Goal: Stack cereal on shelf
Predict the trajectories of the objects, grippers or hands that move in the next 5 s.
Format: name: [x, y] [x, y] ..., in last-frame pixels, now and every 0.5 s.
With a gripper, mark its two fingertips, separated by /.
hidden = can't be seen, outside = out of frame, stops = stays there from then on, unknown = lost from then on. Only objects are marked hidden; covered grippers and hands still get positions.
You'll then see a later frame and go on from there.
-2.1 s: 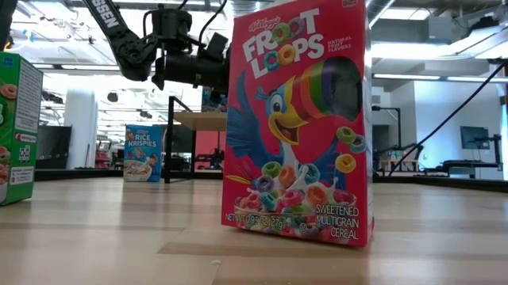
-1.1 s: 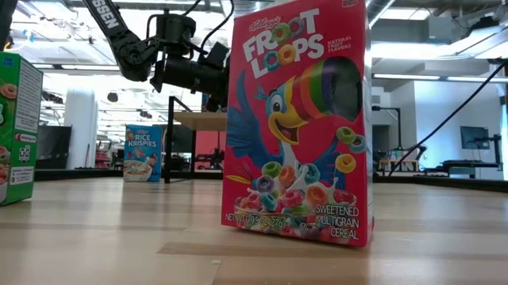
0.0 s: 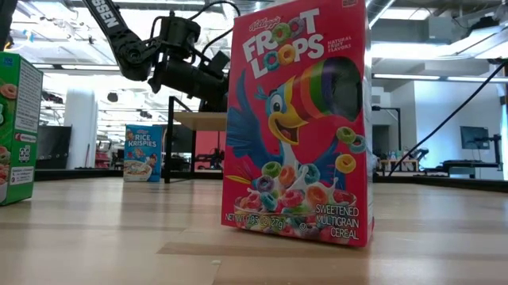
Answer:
robot's left gripper: [246, 110]/[260, 101] [244, 111]/[259, 102] [241, 106]/[256, 98] [223, 83]/[236, 76] [211, 32]/[223, 20] [194, 29]/[206, 20] [157, 50]/[168, 50] [139, 67]/[149, 70] [133, 90]/[139, 92] [137, 108]/[138, 110] [139, 118]/[140, 118]

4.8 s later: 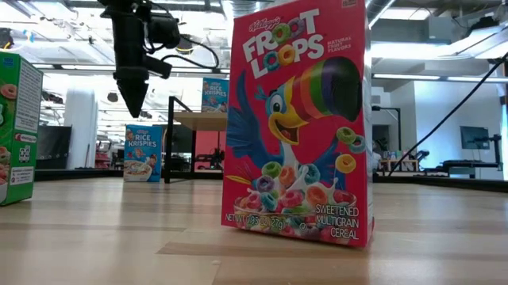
blue Rice Krispies box: [143, 153] [143, 153] [143, 153] [143, 153] [141, 153] [139, 145] [138, 120] [145, 84] [178, 66] [207, 59] [209, 76]
robot's left gripper: [136, 116]/[137, 118] [138, 121]/[139, 121] [138, 136]/[138, 134] [139, 136]/[138, 135] [139, 136]/[139, 135] [132, 131]/[131, 130] [133, 102]/[131, 101] [134, 62]/[133, 60] [168, 28]/[169, 25] [195, 51]/[195, 50] [199, 64]/[198, 63]

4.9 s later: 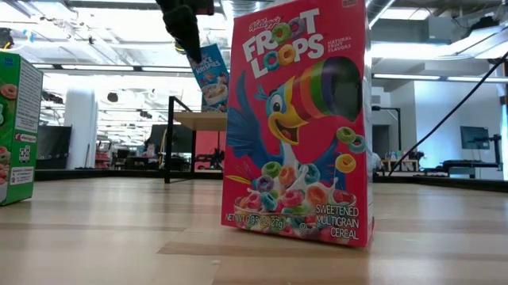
blue Rice Krispies box: [210, 74] [206, 81] [205, 82] [203, 83] [202, 85] [201, 86] [201, 86] [201, 86] [203, 87] [207, 88] [213, 88]
robot's left gripper: [199, 64]/[199, 63] [197, 69]/[196, 68] [195, 69]/[195, 69] [194, 69]/[195, 69] [194, 69]/[195, 68] [193, 67]/[194, 67] [187, 61]/[186, 61] [178, 59]/[179, 53] [182, 76]/[183, 74] [191, 77]/[194, 77] [193, 81]/[196, 82]

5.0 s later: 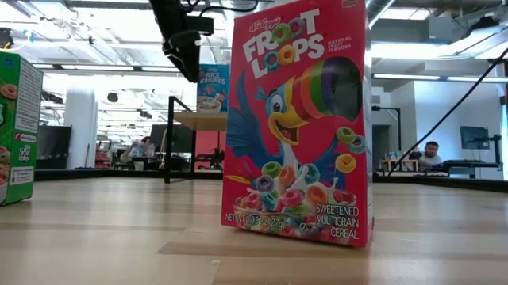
robot's left gripper: [193, 81]/[196, 82] [192, 72]/[196, 70] [212, 90]/[216, 90] [215, 94]/[220, 98] [221, 91]/[227, 94] [217, 92]/[222, 96] [213, 93]/[219, 98] [217, 92]/[222, 96] [212, 65]/[217, 65] [199, 23]/[202, 15] [189, 8]/outside

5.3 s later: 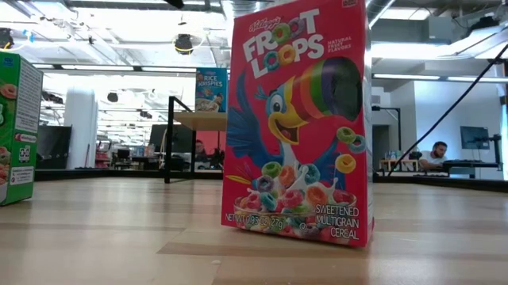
robot's left gripper: [183, 6]/outside [181, 7]/outside [177, 11]/outside [173, 14]/outside [172, 15]/outside [172, 17]/[176, 1] [172, 17]/[177, 1] [175, 17]/[181, 6] stops
robot's right gripper: outside outside outside outside/[340, 1] outside/[330, 18] outside/[322, 25] outside/[310, 26] outside/[319, 42] outside/[336, 35] outside/[336, 24] outside/[331, 28]

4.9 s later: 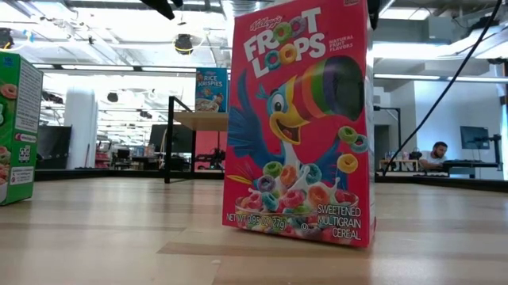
robot's right gripper: outside/[332, 28] outside/[329, 30] outside/[320, 34] outside/[316, 21] outside/[320, 9] outside/[316, 14] outside/[317, 31] outside/[321, 61] outside/[322, 47] outside/[332, 59] [318, 31]/[333, 79]

